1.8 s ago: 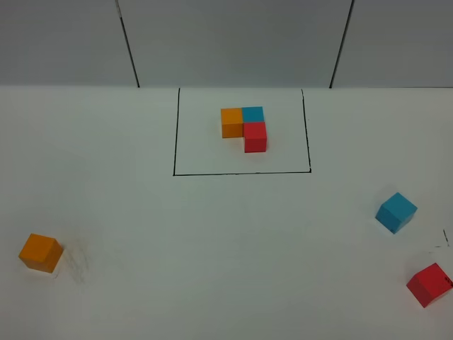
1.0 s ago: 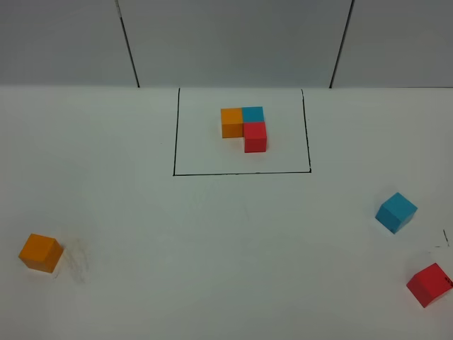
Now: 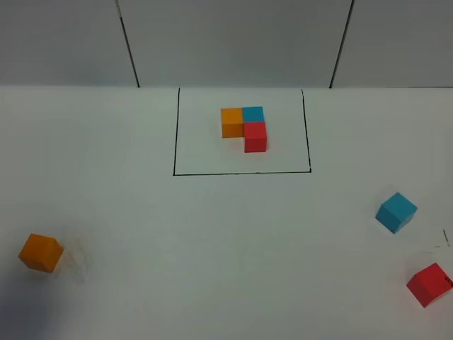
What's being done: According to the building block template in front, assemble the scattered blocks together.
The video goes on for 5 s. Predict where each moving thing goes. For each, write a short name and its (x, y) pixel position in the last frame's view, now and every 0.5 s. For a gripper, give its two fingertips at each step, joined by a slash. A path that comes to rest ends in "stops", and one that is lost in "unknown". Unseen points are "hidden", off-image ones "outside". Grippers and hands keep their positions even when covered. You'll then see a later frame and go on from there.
orange cube: (41, 253) (41, 253) (41, 253) (41, 253) (41, 253) (41, 253) (61, 240) (147, 212) (207, 207) (223, 219) (227, 225)
left gripper: outside outside outside (38, 243)/(5, 234) (53, 254)/(15, 244) (57, 259)/(21, 248) (74, 247)/(46, 235) (149, 224)/(141, 204) (204, 221)/(206, 198) (221, 232)/(224, 209) (225, 239)/(228, 215)

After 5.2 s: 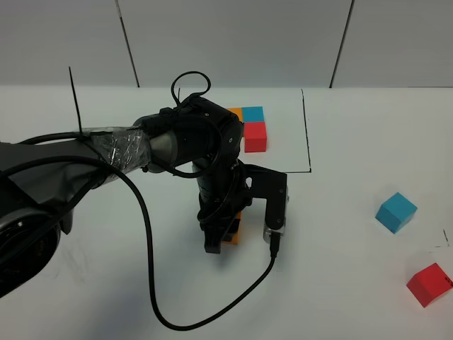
left gripper: (224, 240)/(227, 217) (220, 252)/(225, 205) (119, 173)/(132, 141) (62, 129)/(79, 105) outside outside outside outside outside outside outside

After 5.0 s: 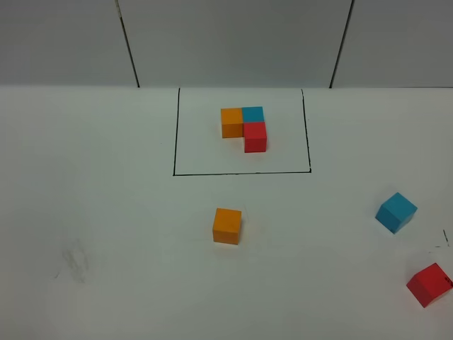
blue cube: (396, 212) (396, 212) (396, 212) (396, 212) (396, 212) (396, 212) (396, 212) (390, 211) (366, 204) (321, 208) (284, 213)
right gripper: outside outside outside outside (404, 214)/(432, 189) (387, 219)/(415, 194) (385, 222)/(410, 200) (379, 223)/(399, 203) (362, 218)/(372, 195) (320, 223)/(324, 199) (285, 227)/(285, 204)

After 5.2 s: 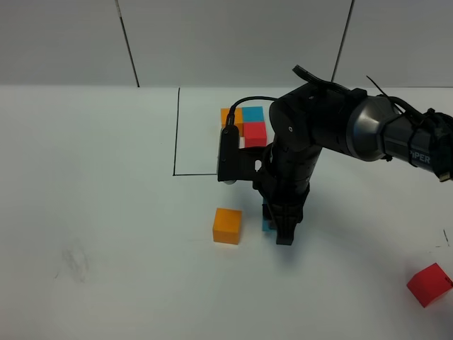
blue cube: (275, 214) (266, 220) (257, 219) (255, 222) stops
right gripper: (277, 228)/(276, 205) (267, 234)/(266, 211) (258, 233)/(258, 210) (257, 236)/(255, 213) (255, 239)/(253, 216) (258, 240)/(256, 211) (263, 244)/(260, 200) (343, 222)/(371, 195) (395, 249)/(429, 224) (406, 288)/(440, 261) (408, 297)/(443, 269)

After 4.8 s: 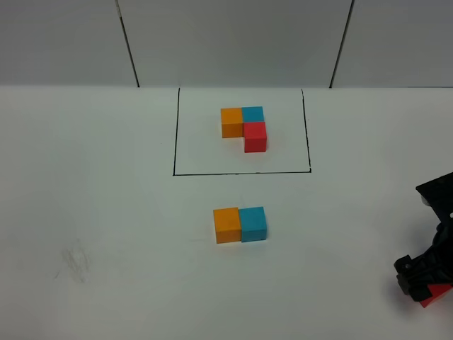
red cube: (430, 285) (430, 285) (429, 285) (427, 269) (403, 257) (328, 265) (274, 266) (261, 258) (257, 254) (254, 250) (253, 248)
right gripper: (408, 293)/(442, 266) (408, 302)/(443, 273) (418, 298)/(440, 276) (413, 276)/(439, 267) (388, 260)/(418, 259) (313, 267)/(343, 266) (259, 268)/(289, 267) (246, 261)/(276, 260) (242, 258)/(272, 256) (239, 254)/(269, 252) (239, 252)/(268, 249)

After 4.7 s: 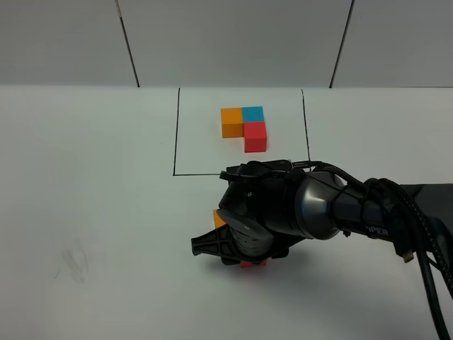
right gripper: (239, 253)/(268, 250) (239, 251)/(268, 249) (239, 250)/(268, 248) (238, 250)/(267, 248) (233, 253)/(272, 250) (217, 223)/(260, 222) (196, 162)/(228, 168) outside outside outside outside

